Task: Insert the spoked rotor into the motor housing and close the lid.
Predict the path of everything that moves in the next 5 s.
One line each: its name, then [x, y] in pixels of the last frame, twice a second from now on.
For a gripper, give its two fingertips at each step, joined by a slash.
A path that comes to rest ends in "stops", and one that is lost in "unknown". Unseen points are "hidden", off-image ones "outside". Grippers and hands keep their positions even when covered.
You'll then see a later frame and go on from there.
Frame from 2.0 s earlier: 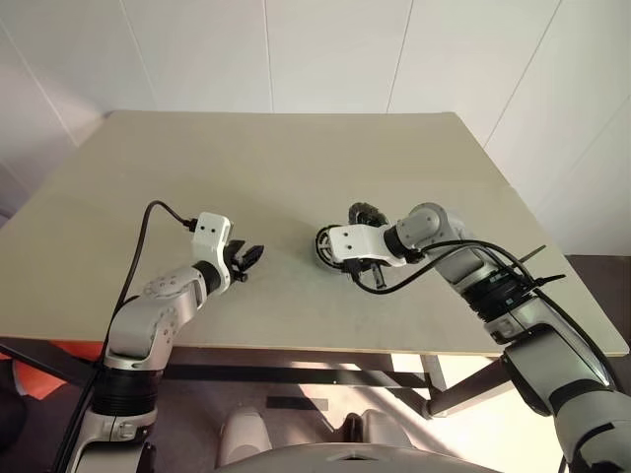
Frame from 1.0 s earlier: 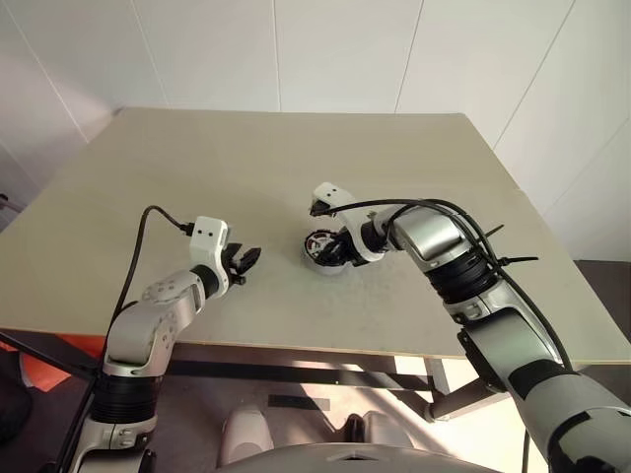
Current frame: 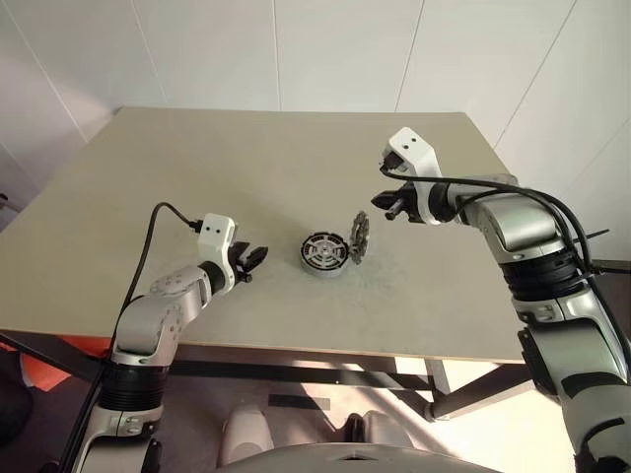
gray motor housing with hinged lid: [334, 247] [322, 247] [324, 253] stops
right gripper: [371, 201]/[381, 199] [340, 241]/[350, 238] [317, 251]/[328, 246] [317, 242]/[327, 239] [310, 247]/[326, 228] [306, 256]/[328, 229] [311, 257]/[329, 234] stops

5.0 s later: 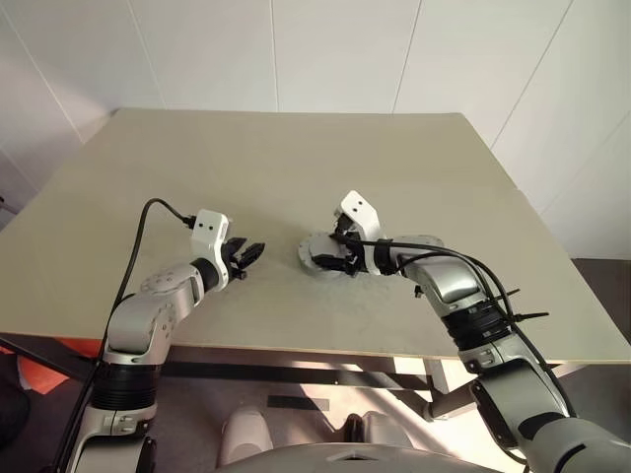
left gripper: [265, 243]/[246, 238] [264, 245]/[246, 240] [264, 245]/[246, 240] [264, 245]/[246, 240] [265, 245]/[246, 240] [293, 228]/[282, 230] [319, 240]/[311, 243] [320, 240]/[312, 243] [318, 239]/[312, 247] [314, 239]/[308, 247] [310, 240]/[305, 249]
right gripper: [312, 258]/[329, 236] [313, 254]/[330, 232] [314, 256]/[331, 233] [314, 257]/[331, 234] [315, 258]/[332, 234] [315, 258]/[332, 235] [315, 258]/[332, 235] [317, 259]/[337, 235] [321, 255]/[339, 234] [344, 259]/[350, 254] [323, 249]/[327, 252]

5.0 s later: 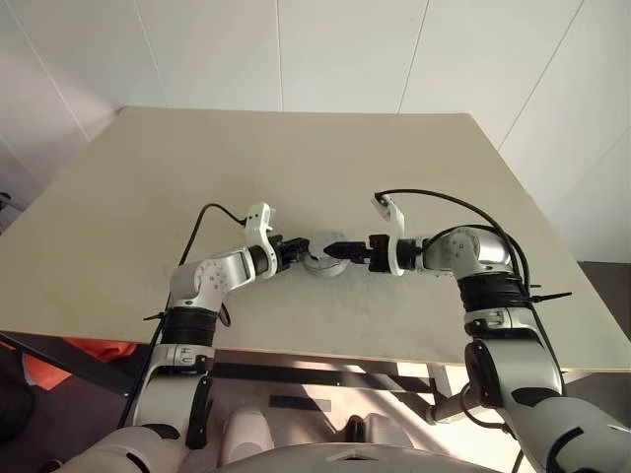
gray motor housing with hinged lid: [325, 254] [323, 251] [320, 246] [317, 237] [307, 204] [287, 204] [269, 204] [271, 208] [273, 212] [244, 213] [203, 221]
left gripper: [310, 240]/[305, 249] [308, 239]/[302, 250] [303, 239]/[298, 250] [267, 232]/[261, 244] [249, 213]/[246, 228] [241, 193]/[243, 216] [256, 192]/[259, 216] [256, 195]/[259, 219] [256, 198]/[259, 221] [227, 200]/[231, 220] [181, 207]/[186, 225]
right gripper: [323, 249]/[327, 252] [321, 247]/[328, 256] [318, 239]/[326, 251] [314, 225]/[322, 240] [309, 188]/[315, 206] [288, 185]/[296, 205] [267, 183]/[278, 205] [268, 188]/[279, 210] [269, 192]/[280, 215] [282, 185]/[296, 208] [286, 183]/[303, 205]

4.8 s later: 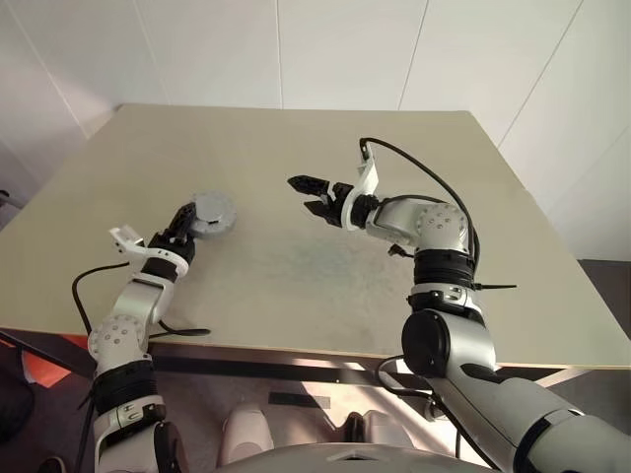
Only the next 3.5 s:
gray motor housing with hinged lid: [211, 214] [191, 231] [190, 235] stops
left gripper: [193, 203]/[199, 222] [164, 213]/[166, 230] [175, 207]/[159, 219] [240, 221]/[211, 215] [279, 236]/[249, 219] [280, 238]/[250, 223] [281, 235]/[250, 219] [278, 234]/[247, 219]
right gripper: [287, 180]/[304, 203] [285, 186]/[302, 208] [293, 195]/[315, 198] [328, 222]/[347, 203] [346, 246]/[363, 221] [340, 225]/[360, 201] [339, 224]/[360, 200] [341, 216]/[363, 193]

